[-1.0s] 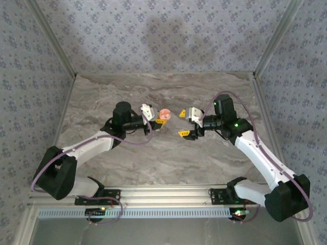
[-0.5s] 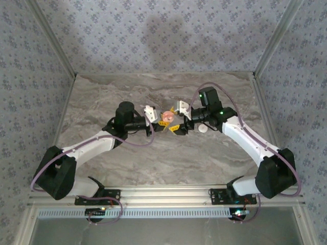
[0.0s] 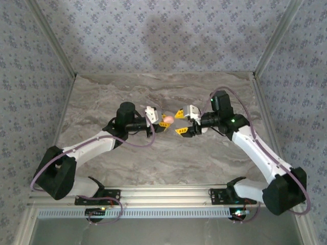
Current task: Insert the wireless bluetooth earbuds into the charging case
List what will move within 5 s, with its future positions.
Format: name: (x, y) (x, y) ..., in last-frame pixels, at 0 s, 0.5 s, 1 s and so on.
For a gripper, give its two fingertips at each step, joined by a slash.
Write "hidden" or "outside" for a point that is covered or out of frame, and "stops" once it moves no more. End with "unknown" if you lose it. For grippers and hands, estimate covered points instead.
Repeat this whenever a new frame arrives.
pink round charging case: (169, 120) (177, 118) (186, 117) hidden hidden hidden (186, 126) stops
robot's left gripper: (169, 120)/(170, 123) (173, 114)/(175, 116) (187, 118)/(189, 118) (189, 126)/(192, 126) (188, 129)/(191, 129) (178, 127)/(189, 127) (138, 107)/(153, 106) (86, 130)/(105, 125) (92, 120)/(109, 118) stops
robot's right gripper: (176, 131)/(175, 118) (191, 116)/(197, 110) (209, 115)/(216, 115) (213, 120)/(220, 120) (215, 121)/(222, 122) (216, 120)/(225, 122) (218, 120)/(233, 123) (223, 122)/(240, 124) (215, 118)/(232, 117) stops

